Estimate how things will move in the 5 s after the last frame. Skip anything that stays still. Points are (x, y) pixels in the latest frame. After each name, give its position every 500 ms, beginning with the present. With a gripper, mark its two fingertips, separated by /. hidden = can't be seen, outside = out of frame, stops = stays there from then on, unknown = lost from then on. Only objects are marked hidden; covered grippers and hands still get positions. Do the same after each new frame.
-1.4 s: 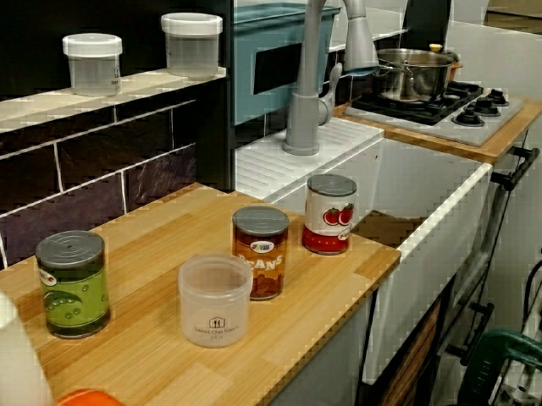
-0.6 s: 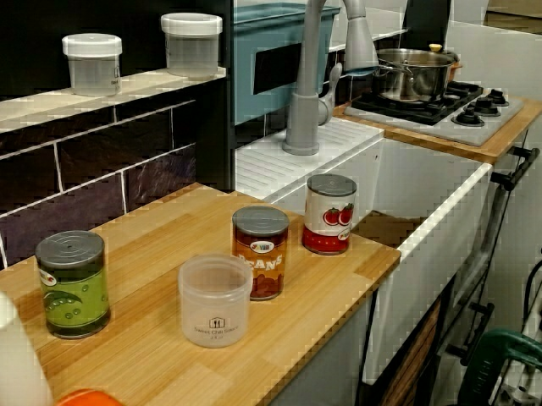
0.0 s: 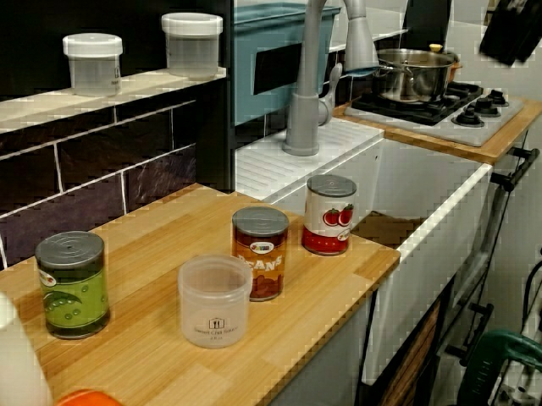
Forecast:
black robot gripper: (495, 58)/(517, 56) (458, 100)/(484, 91) (421, 141)/(450, 126) (403, 159)/(432, 142) (397, 163)/(426, 144) (393, 167)/(420, 148) (395, 174)/(418, 159) (397, 181)/(416, 170) (400, 188)/(413, 181) (394, 175)/(406, 169) (389, 162)/(399, 156)

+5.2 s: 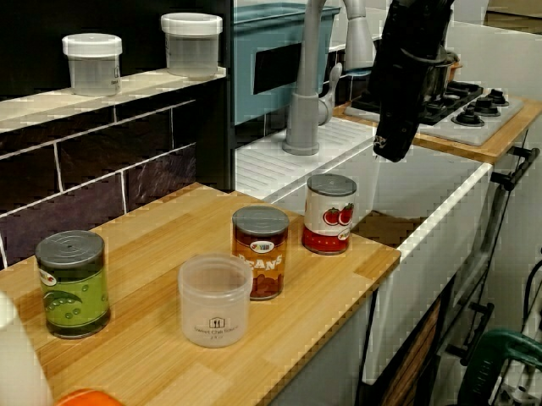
black robot gripper: (387, 157)/(396, 151) (380, 157)/(390, 150) (373, 156)/(383, 149) (366, 155)/(376, 147) (356, 160)/(366, 152) (360, 157)/(373, 147) (364, 154)/(380, 142) (377, 151)/(393, 140) (397, 150)/(410, 138) (416, 148)/(428, 137) (400, 147)/(412, 136)

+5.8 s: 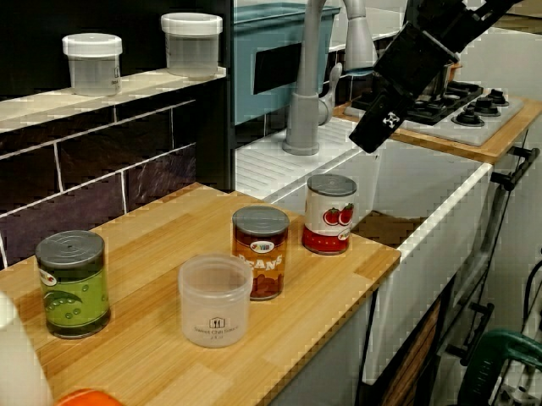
red and white tomato can: (329, 214) (329, 214) (329, 214) (329, 214) (329, 214) (329, 214) (329, 214) (329, 214) (329, 214) (327, 214) (317, 216)
black robot gripper: (360, 146)/(373, 135) (391, 121)/(402, 112) (423, 96)/(432, 88) (432, 93)/(441, 86) (426, 106)/(435, 99) (432, 121)/(440, 113) (421, 144)/(427, 135) (382, 181)/(389, 170) (352, 206)/(360, 193) (328, 222)/(336, 209) (316, 218)/(325, 207)

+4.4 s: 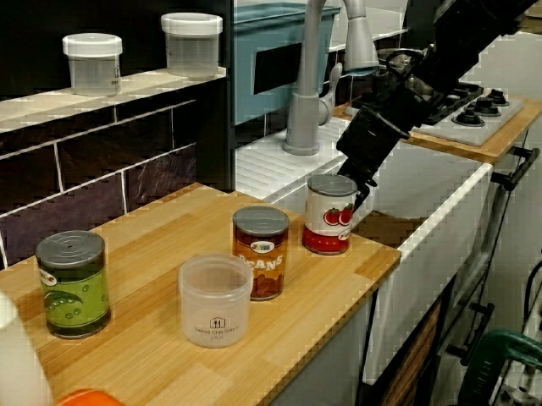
red and white tomato can: (329, 214) (319, 216) (310, 217) (302, 219) (298, 223) (294, 228) (291, 231) stops
black robot gripper: (330, 222)/(339, 210) (318, 219)/(327, 207) (307, 216)/(316, 204) (296, 212)/(305, 201) (290, 205)/(300, 194) (285, 198)/(294, 187) (264, 193)/(274, 184) (240, 189)/(252, 183) (222, 189)/(236, 182) (208, 194)/(220, 184) (208, 215)/(206, 197)

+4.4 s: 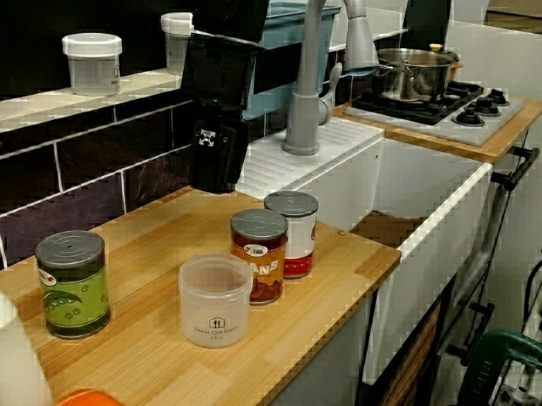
clear plastic sauce jar: (215, 300) (215, 300) (215, 300) (215, 300) (215, 300) (216, 301) (218, 301) (219, 302) (207, 289) (191, 273) (185, 246)
black robot gripper: (207, 189)/(223, 182) (208, 210)/(208, 195) (208, 231)/(194, 208) (208, 252)/(180, 221) (215, 269)/(183, 235) (219, 281)/(188, 250) (220, 289)/(191, 264) (221, 297)/(195, 279) (207, 282)/(190, 266) (191, 262)/(184, 246) (185, 231)/(186, 216)

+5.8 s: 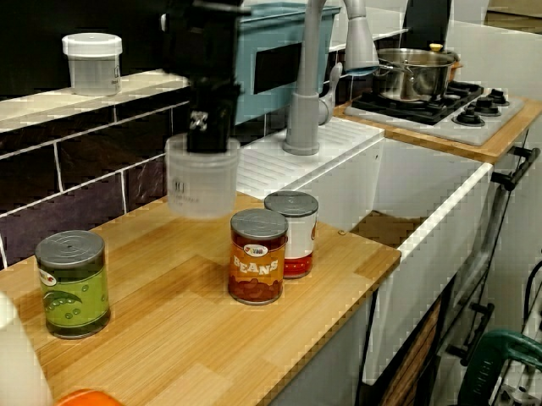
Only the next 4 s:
clear plastic sauce jar: (202, 176) (234, 157) (267, 152) (301, 165) (309, 167) (310, 166) (311, 165) (301, 167) (290, 168)
black robot gripper: (206, 156)/(212, 145) (240, 139)/(250, 127) (275, 135)/(289, 124) (311, 152)/(327, 145) (319, 155)/(336, 151) (321, 154)/(337, 153) (322, 153)/(339, 156) (312, 154)/(329, 157) (302, 154)/(318, 158)

